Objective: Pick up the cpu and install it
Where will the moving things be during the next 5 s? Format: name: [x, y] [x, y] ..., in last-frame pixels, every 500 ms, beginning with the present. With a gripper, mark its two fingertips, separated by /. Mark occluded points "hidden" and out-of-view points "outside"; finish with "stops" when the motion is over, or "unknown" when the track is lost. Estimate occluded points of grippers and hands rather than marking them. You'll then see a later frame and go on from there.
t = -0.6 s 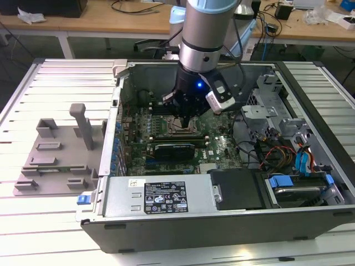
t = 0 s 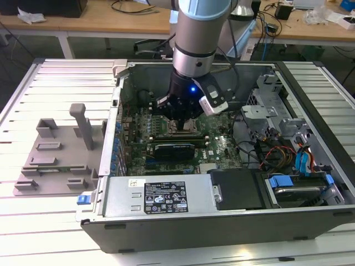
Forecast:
gripper: [180, 129]/[180, 129] [178, 134]/[178, 134] [167, 136]/[167, 136] [166, 134]/[165, 134] [166, 135]/[166, 135] [167, 133]/[167, 133] [174, 132]/[173, 132] [183, 131]/[182, 131] [184, 128]/[184, 128] [185, 121]/[185, 121] [185, 118]/[185, 118]

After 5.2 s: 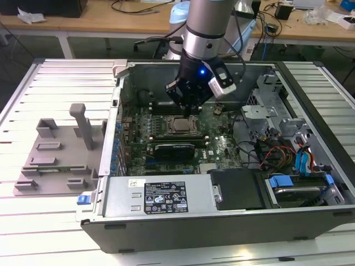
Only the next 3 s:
gripper: [185, 117]/[185, 117] [186, 114]/[185, 114] [186, 113]/[186, 113] [186, 110]/[186, 110] [187, 106]/[186, 106] [187, 104]/[187, 104] [187, 103]/[187, 103]

